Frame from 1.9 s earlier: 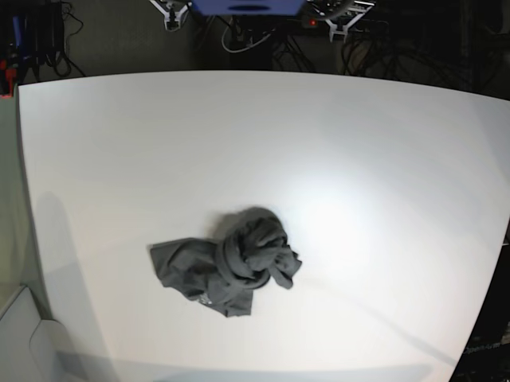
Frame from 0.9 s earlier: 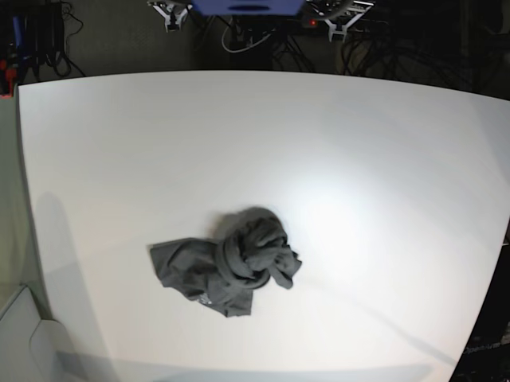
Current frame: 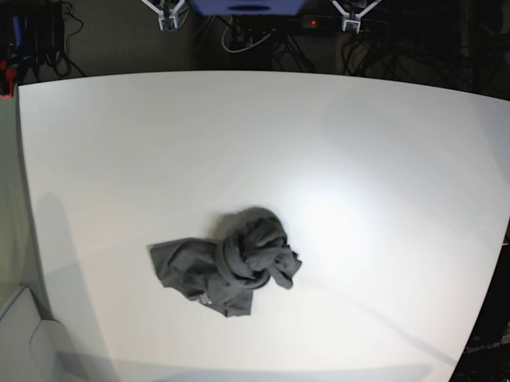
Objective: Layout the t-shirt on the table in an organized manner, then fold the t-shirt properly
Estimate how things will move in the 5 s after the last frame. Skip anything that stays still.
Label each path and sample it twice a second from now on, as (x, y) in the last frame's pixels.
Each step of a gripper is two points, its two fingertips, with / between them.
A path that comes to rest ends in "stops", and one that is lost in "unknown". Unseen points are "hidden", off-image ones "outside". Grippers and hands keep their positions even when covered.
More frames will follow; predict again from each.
robot's left gripper: (343, 2)/(343, 2) (350, 8)/(350, 8) (358, 28)/(358, 28) (373, 61)/(372, 61) (370, 97)/(370, 97) (385, 176)/(371, 176) (375, 222)/(353, 223) (333, 217)/(313, 217) (307, 233)/(287, 231) (291, 242)/(271, 241) (285, 241)/(265, 240)
robot's right gripper: outside (152, 19)/(151, 20) (133, 46)/(131, 46) (133, 88)/(132, 89) (137, 160)/(136, 161) (128, 212)/(121, 216) (129, 208)/(122, 212) (135, 208)/(128, 213) (155, 214)/(148, 219) (156, 216)/(149, 221) (162, 223)/(155, 228)

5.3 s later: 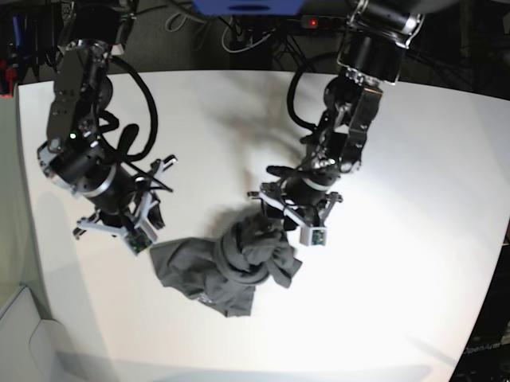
dark grey t-shirt: (230, 263) (231, 264) (231, 266) (225, 271) (222, 273) (233, 254) (246, 234) (253, 222) (255, 217) stops
robot's left gripper: (283, 230)/(263, 229) (283, 225)/(264, 224) (284, 238)/(264, 237) (279, 242)/(259, 243) (261, 238)/(258, 238) (270, 222)/(267, 222) (293, 193)/(290, 192) (298, 169)/(295, 169) (303, 167)/(300, 167) stops
robot's right gripper: (162, 224)/(155, 229) (162, 224)/(155, 229) (163, 218)/(156, 223) (163, 219)/(156, 224) (163, 219)/(156, 224) (163, 219)/(157, 224) (215, 190)/(197, 210) (235, 178)/(217, 197) (244, 213)/(226, 232) (281, 208)/(268, 231) (282, 213)/(270, 235)

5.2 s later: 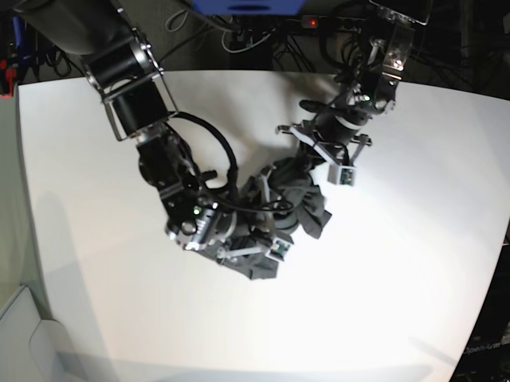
dark grey t-shirt: (255, 217) (255, 219) (227, 255) (244, 240) (260, 225) (263, 218) (257, 216) (253, 216) (252, 223) (252, 231) (252, 240)
robot's left gripper: (303, 168)/(300, 167) (304, 169)/(301, 169) (309, 176)/(309, 176) (310, 176)/(309, 176) (310, 175)/(310, 175) (325, 191)/(324, 191) (301, 216)/(300, 216) (287, 207)/(286, 207) (297, 178)/(297, 178) (312, 169)/(312, 169) (331, 170)/(331, 170)
robot's right gripper: (283, 207)/(270, 228) (265, 226)/(263, 230) (232, 271)/(229, 274) (228, 278)/(224, 281) (266, 222)/(263, 226) (281, 253)/(278, 257) (291, 244)/(288, 248) (282, 221)/(279, 224) (267, 246)/(265, 250) (265, 241)/(263, 244) (269, 252)/(260, 265)

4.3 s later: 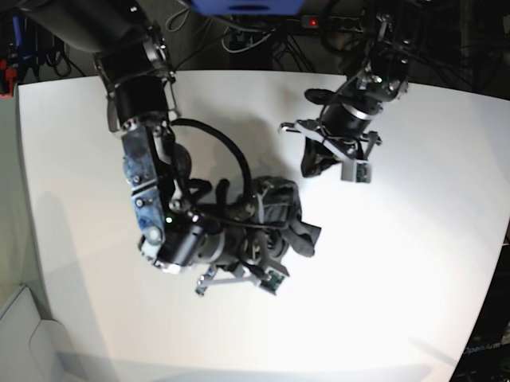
dark grey t-shirt: (251, 227) (253, 238) (248, 238) stops
robot's left gripper: (304, 175)/(303, 175) (333, 178)/(332, 178) (331, 169)/(330, 169) (310, 190)/(310, 190) (325, 205)/(282, 194) (296, 218)/(252, 200) (295, 214)/(254, 197) (282, 214)/(267, 209) (277, 212)/(261, 206) (278, 208)/(264, 203) (273, 202)/(271, 202)
robot's right gripper: (267, 244)/(265, 248) (275, 248)/(273, 251) (258, 247)/(245, 265) (249, 233)/(234, 253) (244, 232)/(230, 252) (245, 233)/(230, 253) (245, 234)/(230, 253) (245, 234)/(230, 253) (245, 233)/(230, 253) (245, 233)/(231, 253) (280, 227)/(266, 247)

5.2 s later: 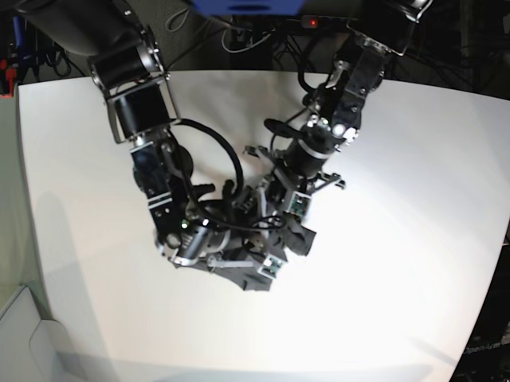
dark grey t-shirt: (247, 237) (247, 237) (247, 237) (248, 236) (256, 229) (257, 227) (257, 227) (258, 226) (259, 225) (251, 227) (238, 234)
robot's left gripper: (273, 201)/(271, 200) (274, 201)/(272, 200) (274, 201)/(272, 201) (276, 201)/(274, 200) (303, 203)/(301, 203) (347, 183)/(347, 182) (352, 198)/(352, 198) (342, 215)/(316, 210) (326, 222)/(300, 216) (357, 203)/(332, 200) (368, 212)/(335, 215)
robot's right gripper: (278, 216)/(264, 235) (279, 232)/(266, 251) (268, 228)/(255, 246) (258, 236)/(255, 239) (252, 233)/(249, 237) (249, 229)/(246, 232) (251, 229)/(249, 232) (255, 228)/(253, 231) (257, 227)/(254, 230) (247, 229)/(245, 232) (248, 236)/(233, 258)

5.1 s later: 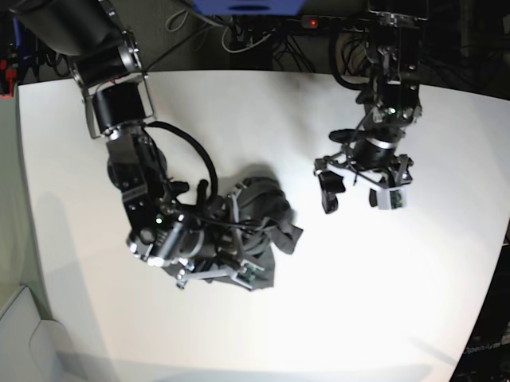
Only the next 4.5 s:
dark grey t-shirt: (236, 236) (233, 237) (233, 237) (233, 237) (239, 240) (256, 246) (239, 235) (223, 232) (238, 228) (280, 219)
robot's left gripper: (368, 206)/(328, 210) (370, 177)/(328, 179) (371, 167)/(328, 169) (374, 168)/(330, 170) (374, 169)/(331, 171) (377, 167)/(333, 168) (374, 167)/(331, 168) (375, 172)/(331, 173) (378, 170)/(333, 171) (430, 166)/(387, 169)
robot's right gripper: (248, 232)/(233, 255) (283, 240)/(268, 260) (298, 240)/(284, 260) (293, 230)/(279, 249) (289, 236)/(280, 247) (279, 244)/(278, 245) (244, 269)/(242, 270) (193, 244)/(192, 245) (223, 234)/(222, 235) (290, 242)/(288, 244)

